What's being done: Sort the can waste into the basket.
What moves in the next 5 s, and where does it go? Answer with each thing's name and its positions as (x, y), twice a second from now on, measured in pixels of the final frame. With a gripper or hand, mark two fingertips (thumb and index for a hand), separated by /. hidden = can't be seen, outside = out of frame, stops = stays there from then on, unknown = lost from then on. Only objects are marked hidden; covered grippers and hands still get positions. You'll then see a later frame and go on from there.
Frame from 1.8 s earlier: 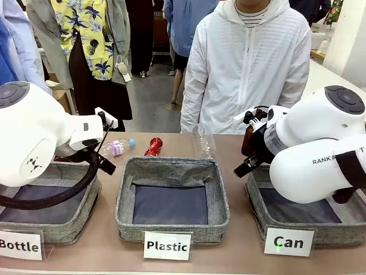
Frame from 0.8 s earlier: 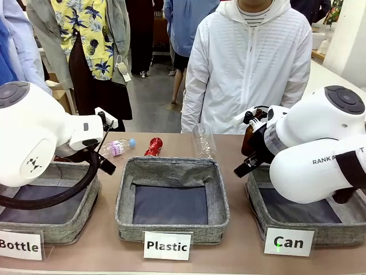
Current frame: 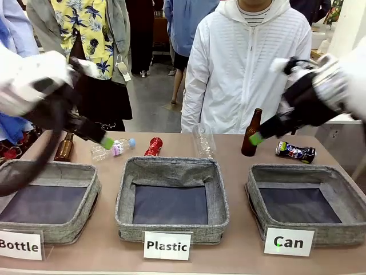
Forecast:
brown glass bottle: (252, 134) (252, 134) (252, 134) (251, 132) (242, 114) (214, 92) (156, 117) (79, 162) (71, 177) (63, 192) (63, 202)
hand on the left: outside outside outside outside (227, 104)/(227, 111) (211, 98)/(214, 109) (160, 120)/(153, 125) (99, 153)/(73, 149) (99, 143)/(79, 140) (98, 133)/(85, 131) (134, 117)/(126, 119)
hand on the right: outside outside (259, 92)/(264, 95) (252, 107)/(252, 111) (238, 99)/(237, 103) (226, 81)/(226, 86) (232, 92)/(228, 99) outside outside outside outside
robot's left gripper: (111, 147)/(91, 137) outside/(4, 141) (0, 137)/(13, 155) outside outside outside outside outside outside outside outside
robot's right gripper: (274, 136)/(252, 140) (360, 143)/(357, 125) outside outside outside/(360, 115) (350, 135)/(333, 135) outside (363, 130)/(356, 137) (305, 117)/(299, 131) (305, 119)/(298, 133) (294, 124)/(294, 140)

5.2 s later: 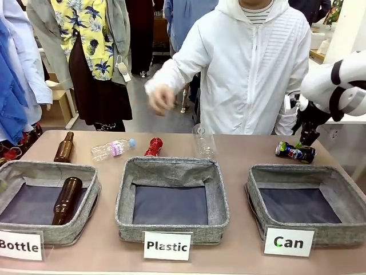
large clear plastic bottle: (204, 143) (204, 143) (200, 139) (194, 134) (173, 120) (152, 139) (137, 196) (141, 199) stops
crushed black Pepsi can: (296, 152) (296, 152) (296, 152) (296, 152) (313, 136) (325, 141) (327, 173) (324, 181) (312, 207) (319, 215) (319, 215)
hand on the left: (170, 108)/(162, 112) (208, 129)/(194, 136) (212, 131)/(193, 137) (208, 128)/(184, 133) (193, 117)/(161, 115) (177, 136)/(138, 130) (163, 184)/(121, 183) (163, 171)/(132, 173) (179, 128)/(171, 129) (177, 119)/(172, 122) (145, 139)/(129, 136)
robot's right gripper: (293, 132)/(296, 148) (291, 146)/(294, 160) (290, 153)/(291, 162) (291, 155)/(291, 162) (296, 152)/(296, 153) (322, 138)/(322, 138) (314, 192)/(314, 192) (312, 179)/(325, 197) (310, 179)/(322, 196) (296, 162)/(307, 176) (290, 138)/(296, 131)

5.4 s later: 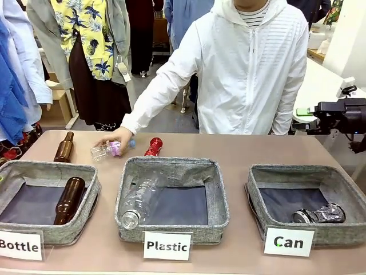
brown glass bottle: (65, 148) (65, 148) (65, 148) (65, 148) (65, 148) (65, 148) (65, 148) (65, 149) (54, 165) (40, 185) (37, 199)
small water bottle with blue cap: (112, 149) (133, 126) (163, 132) (188, 187) (180, 197) (171, 206) stops
hand on the left: (120, 154)/(95, 147) (148, 130)/(116, 116) (181, 134)/(147, 117) (199, 180)/(170, 181) (169, 153)/(150, 154) (138, 127)/(129, 127) (91, 138)/(72, 133) (76, 150)/(59, 140) (67, 163)/(47, 156) (57, 178)/(33, 175) (48, 188)/(23, 186)
robot's left gripper: outside outside outside (51, 125)/(47, 135) (51, 125)/(47, 135) (64, 120)/(52, 128) (66, 118)/(59, 130) (102, 122)/(85, 131) outside outside outside

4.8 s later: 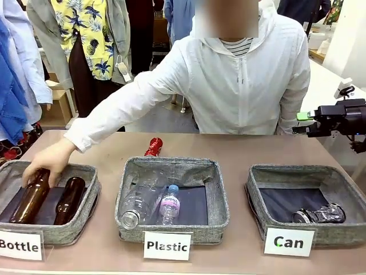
brown glass bottle: (32, 197) (39, 200) stops
hand on the left: (51, 187)/(25, 186) (49, 180)/(29, 180) (68, 145)/(56, 146) (106, 113)/(101, 112) outside outside outside outside outside outside outside
robot's left gripper: outside outside outside outside (97, 111)/(73, 116) (142, 133)/(115, 132) (139, 131)/(110, 135) (155, 122)/(128, 135) (167, 126)/(142, 131) (171, 138)/(148, 142) (168, 143)/(144, 145)

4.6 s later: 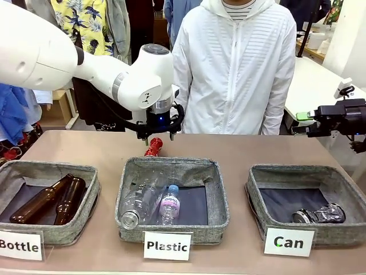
crushed red cola can: (153, 148) (153, 148) (153, 148) (153, 148) (153, 148) (153, 148) (153, 148) (153, 148) (150, 149) (148, 148) (138, 128)
robot's left gripper: (171, 140)/(148, 143) (166, 144)/(143, 145) (165, 146)/(142, 144) (165, 146)/(142, 144) (169, 149)/(146, 146) (165, 149)/(144, 146) (160, 153)/(139, 148) (161, 157)/(141, 151) (150, 157)/(146, 155) (152, 160)/(147, 158) (146, 144)/(146, 144)

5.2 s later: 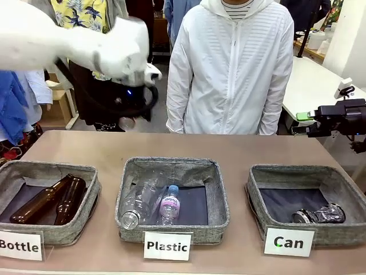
crushed black Pepsi can: (319, 215) (319, 215) (319, 215) (319, 215) (319, 215) (319, 215) (317, 213) (312, 211) (308, 209) (302, 206) (304, 206)
crushed red cola can: (130, 115) (91, 109) (113, 109) (195, 116) (282, 140) (308, 160) (324, 180) (333, 199) (340, 219) (332, 216) (333, 217)
robot's left gripper: (136, 127)/(136, 127) (109, 119)/(109, 119) (113, 119)/(113, 119) (225, 129)/(225, 129) (313, 177)/(313, 177) (334, 195)/(334, 195) (336, 188)/(332, 181) (340, 189)/(328, 169) (310, 154)/(295, 135) (202, 115)/(187, 107) (112, 111)/(104, 124)
robot's right gripper: (292, 131)/(296, 117) (292, 131)/(296, 117) (291, 131)/(296, 117) (348, 130)/(348, 117) outside outside outside outside outside (285, 144)/(283, 141) (251, 159)/(249, 142)

